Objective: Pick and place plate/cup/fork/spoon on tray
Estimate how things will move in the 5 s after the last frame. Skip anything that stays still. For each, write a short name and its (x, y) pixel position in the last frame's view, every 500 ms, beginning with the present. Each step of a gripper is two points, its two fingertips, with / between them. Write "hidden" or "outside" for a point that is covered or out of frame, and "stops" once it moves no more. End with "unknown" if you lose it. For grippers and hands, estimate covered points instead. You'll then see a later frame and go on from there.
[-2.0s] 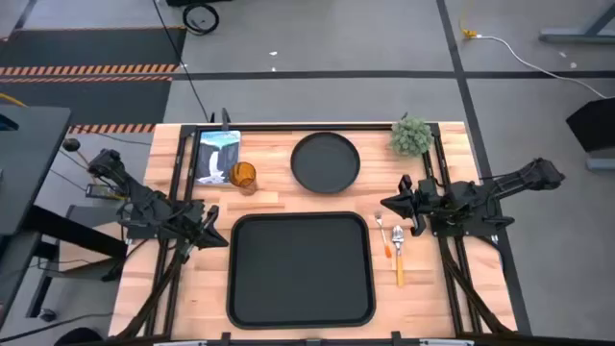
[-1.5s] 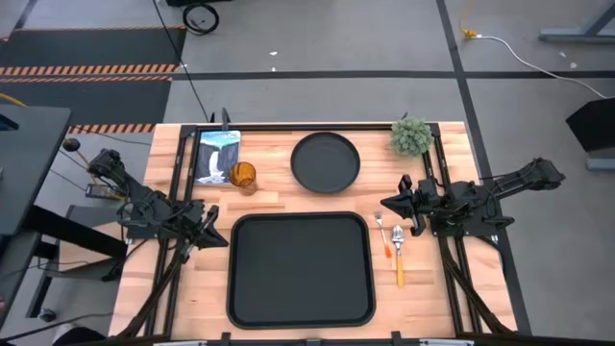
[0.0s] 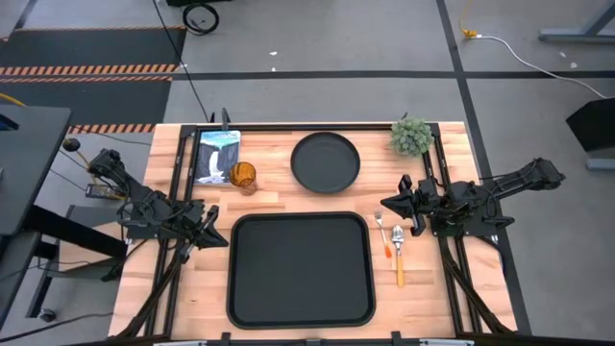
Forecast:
left gripper: (229, 244)/(229, 243) (229, 244)/(229, 243) (234, 217)/(234, 216) (236, 198)/(235, 196) (238, 178)/(237, 176) (240, 168)/(240, 166) (243, 174)/(244, 168) (243, 176)/(250, 170) (243, 176)/(252, 171) (246, 177)/(255, 172) (254, 176)/(262, 173)

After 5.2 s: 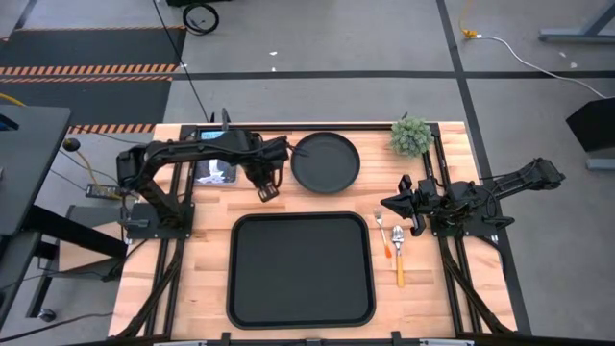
amber glass cup: hidden (322, 232) (324, 234) (329, 237) (332, 238) (333, 235) (346, 237) (353, 238) stops
left gripper: (258, 176)/(265, 173) (300, 209)/(307, 207) (323, 238)/(327, 234) (327, 247)/(330, 241) (328, 248)/(331, 242) (331, 245)/(333, 239) (341, 242)/(343, 234) (339, 234)/(342, 224) (327, 219)/(332, 210) (290, 186)/(306, 181) (287, 166)/(299, 157)

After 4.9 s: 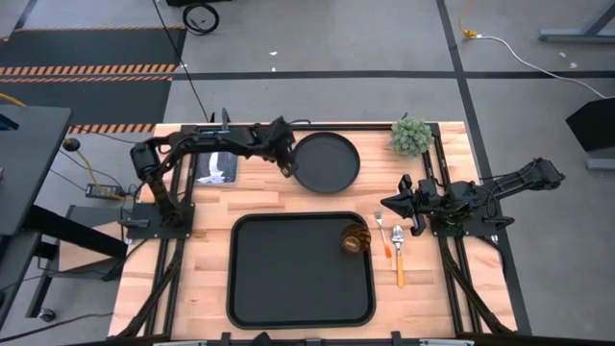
round black plate: (325, 162) (324, 162) (322, 166) (316, 171) (305, 189) (292, 215) (291, 245) (303, 262) (312, 278) stops
left gripper: (286, 167)/(300, 157) (290, 163)/(296, 158) (291, 161)/(294, 158) (290, 157)/(293, 155) (288, 165)/(290, 166) (286, 183)/(287, 186) (292, 208)/(293, 212) (304, 225)/(304, 229) (313, 239)/(313, 243) (315, 240)/(313, 250) (315, 246)/(309, 260)

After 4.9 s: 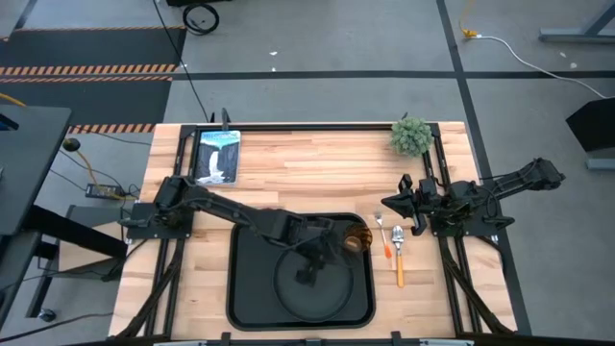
left gripper: (320, 245)/(313, 261) (297, 249)/(294, 253) (273, 253)/(275, 244) (255, 252)/(260, 235) (259, 232)/(260, 228) (263, 227)/(263, 225) (263, 232)/(263, 230) stops
right gripper: (381, 200)/(381, 202) (382, 196)/(382, 198) (383, 193)/(383, 195) (383, 194)/(384, 196) (379, 210)/(382, 214) (378, 221)/(388, 229) (376, 226)/(388, 234) (374, 226)/(388, 234) (372, 220)/(387, 227) (374, 209)/(388, 214) (374, 212)/(385, 216)

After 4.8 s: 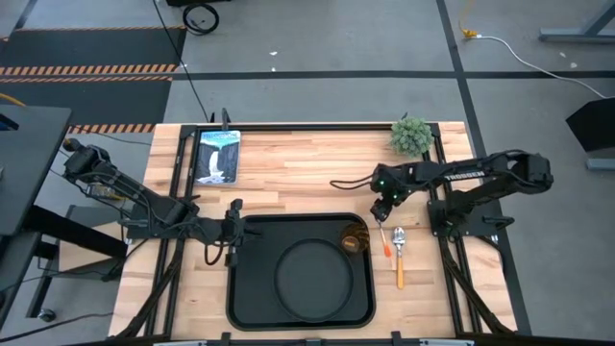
orange-handled fork: (382, 234) (382, 234) (385, 233) (380, 223) (369, 208) (322, 222) (292, 231) (283, 230) (279, 227) (280, 227) (275, 234)
left gripper: (263, 235)/(263, 233) (263, 235)/(263, 233) (263, 235)/(263, 233) (266, 229)/(266, 227) (269, 225)/(269, 224) (272, 234)/(273, 224) (280, 236)/(281, 225) (282, 235)/(282, 227) (282, 233)/(282, 230) (282, 232)/(282, 230) (276, 239)/(276, 237)
right gripper: (373, 210)/(386, 215) (375, 214)/(383, 218) (377, 215)/(382, 217) (375, 203)/(378, 205) (362, 178)/(365, 181) (318, 191)/(318, 194) (291, 204)/(291, 207) (284, 204)/(285, 208) (283, 201)/(282, 207) (283, 200)/(281, 208) (290, 206)/(288, 213)

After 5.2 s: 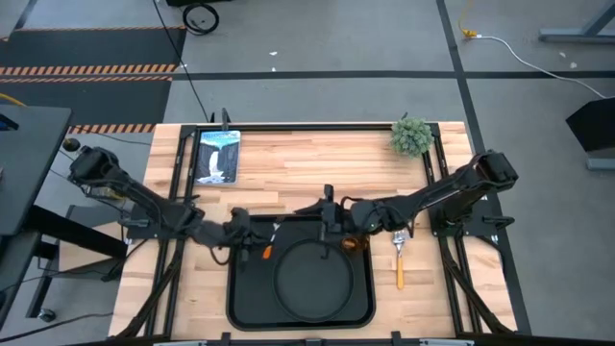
round black plate: (313, 280) (313, 280) (315, 281) (318, 283) (328, 284) stops
orange-handled fork: (272, 238) (257, 246) (265, 256) (276, 269) (282, 266) (278, 276) stops
left gripper: (273, 243)/(273, 241) (258, 251)/(258, 249) (267, 261)/(267, 259) (278, 274)/(278, 272) (284, 270)/(284, 268) (281, 282)/(281, 280) (276, 287)/(277, 279) (274, 293)/(276, 272) (276, 290)/(280, 269) (287, 274)/(289, 267) (291, 263)/(291, 260)
right gripper: (294, 210)/(293, 215) (316, 195)/(311, 211) (333, 167)/(328, 182) (352, 140)/(345, 156) (348, 146)/(342, 161) (348, 147)/(343, 162) (348, 148)/(343, 163) (348, 149)/(343, 165) (354, 157)/(350, 172) (372, 178)/(374, 189) (382, 195)/(395, 203)

